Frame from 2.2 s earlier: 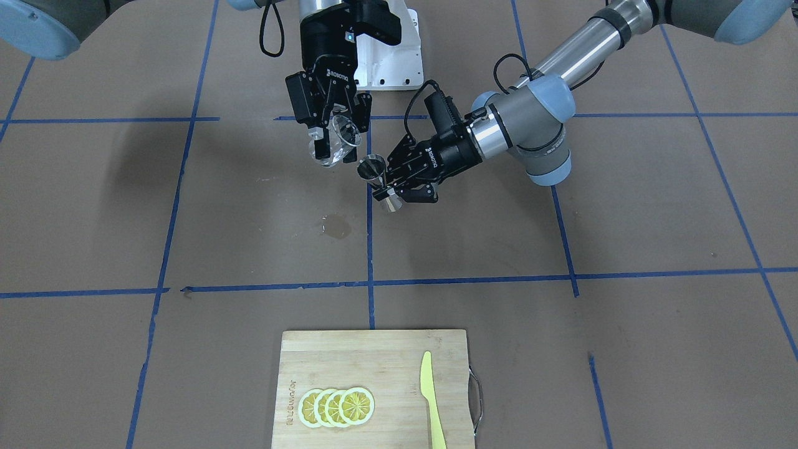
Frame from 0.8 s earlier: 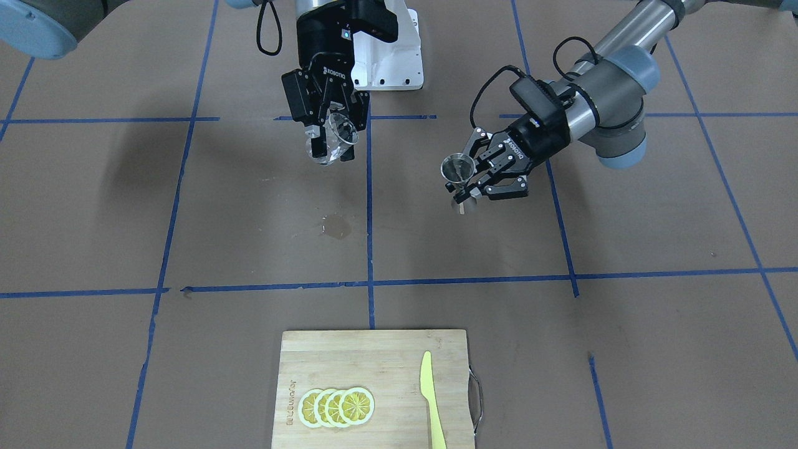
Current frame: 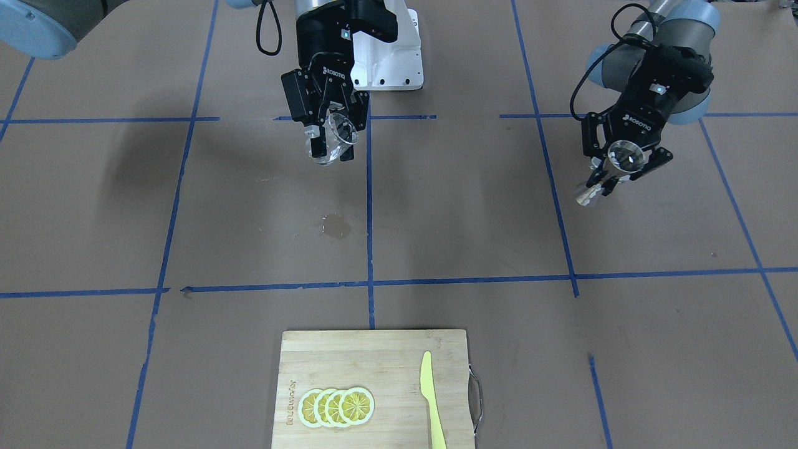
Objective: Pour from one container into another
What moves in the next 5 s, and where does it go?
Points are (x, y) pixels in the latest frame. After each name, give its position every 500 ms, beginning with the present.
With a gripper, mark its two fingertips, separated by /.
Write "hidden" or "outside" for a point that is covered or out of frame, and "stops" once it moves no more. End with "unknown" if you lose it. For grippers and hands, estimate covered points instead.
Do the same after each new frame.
steel jigger: (611, 172) (631, 172) (651, 172) (657, 169) (646, 163) (639, 158) (636, 155) (632, 153) (625, 157) (618, 161) (607, 161)
robot's left gripper: (604, 193)/(591, 186) (671, 196)/(657, 192) (675, 194)/(661, 191) (662, 190)/(650, 188) (630, 181)/(619, 177) (661, 174)/(649, 173) (644, 171)/(631, 171) (642, 167)/(631, 166) (641, 170)/(629, 170) (623, 177)/(611, 176) (612, 177)/(601, 176)

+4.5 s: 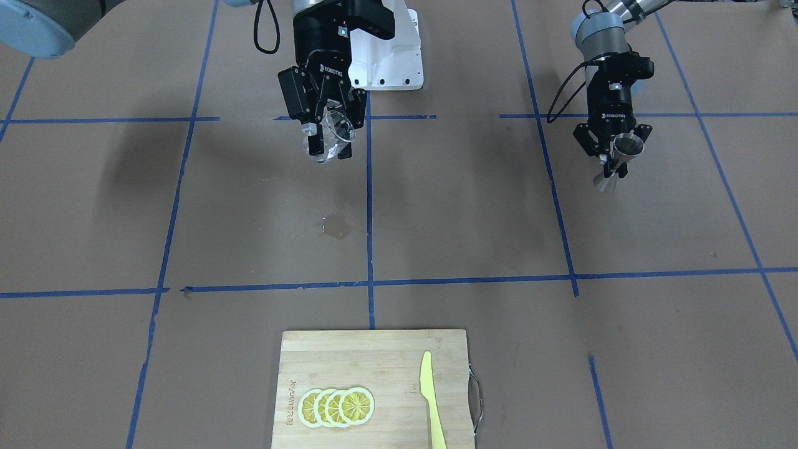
steel jigger: (618, 161) (607, 161) (596, 161) (588, 161) (587, 163) (592, 165) (594, 166) (593, 167) (591, 168) (589, 170) (586, 173)
robot's left gripper: (623, 176)/(611, 176) (613, 177)/(602, 176) (599, 173)/(588, 172) (585, 177)/(575, 175) (585, 179)/(575, 177) (590, 180)/(580, 179) (594, 181)/(584, 179) (593, 181)/(584, 179) (593, 181)/(582, 179) (595, 180)/(579, 178) (596, 180)/(576, 177)

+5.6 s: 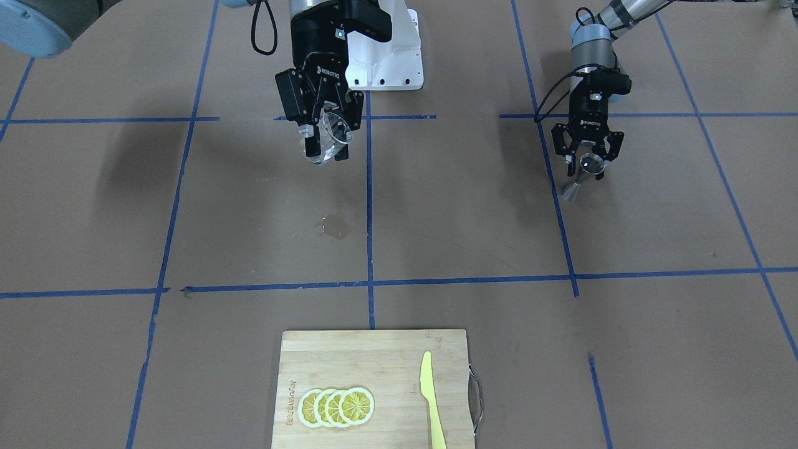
robot's left gripper: (599, 179)/(573, 175) (606, 175)/(568, 170) (610, 168)/(567, 161) (621, 160)/(576, 152) (633, 153)/(586, 141) (677, 158)/(626, 142) (747, 177)/(689, 165) (780, 199)/(721, 187) outside/(779, 215) outside outside/(794, 189)

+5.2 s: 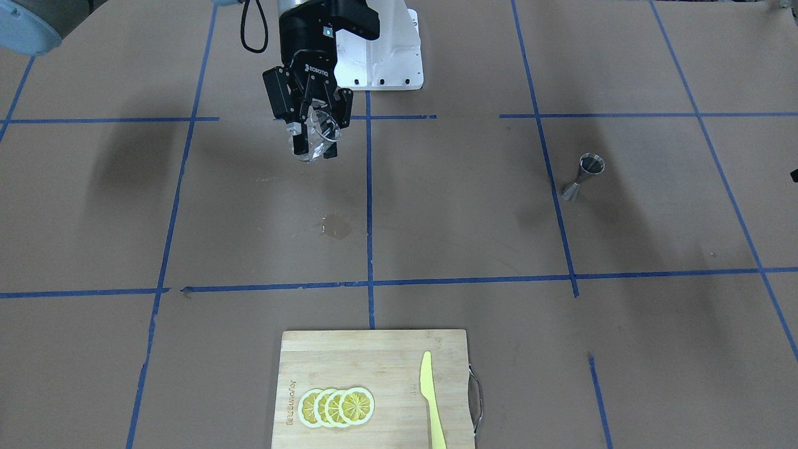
clear glass measuring cup: (318, 136) (317, 135) (308, 139) (282, 151) (255, 163) (225, 176) (183, 195) (159, 207) (151, 212) (155, 208) (159, 205)
robot's left gripper: outside/(793, 179) outside outside stops
robot's right gripper: (329, 160)/(302, 156) (328, 158)/(302, 155) (326, 159)/(299, 156) (308, 167)/(279, 166) (277, 183)/(246, 182) (238, 197)/(206, 196) (190, 215)/(160, 216) (169, 229)/(143, 231) (163, 230)/(137, 231) (173, 224)/(148, 225) (177, 220)/(152, 221)

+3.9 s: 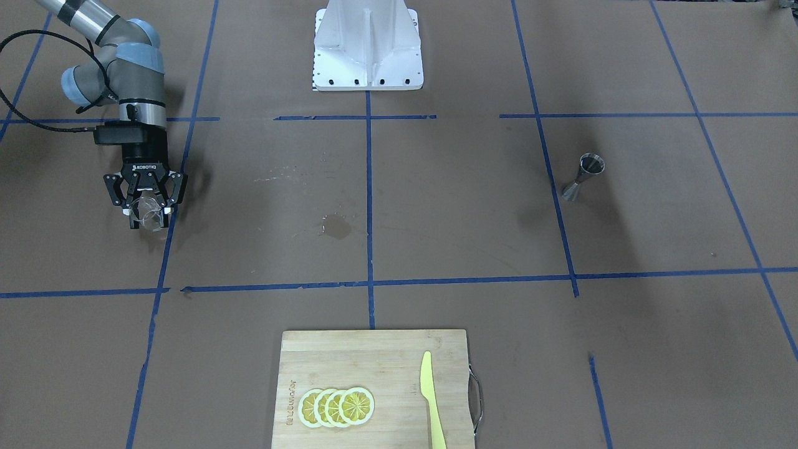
robot's right gripper: (163, 231)/(137, 232) (172, 225)/(147, 226) (177, 220)/(152, 221) (176, 220)/(152, 221) (186, 214)/(141, 216) (189, 213)/(143, 216) (177, 215)/(130, 216) (162, 218)/(111, 218) (137, 241)/(82, 245) (39, 251)/outside outside

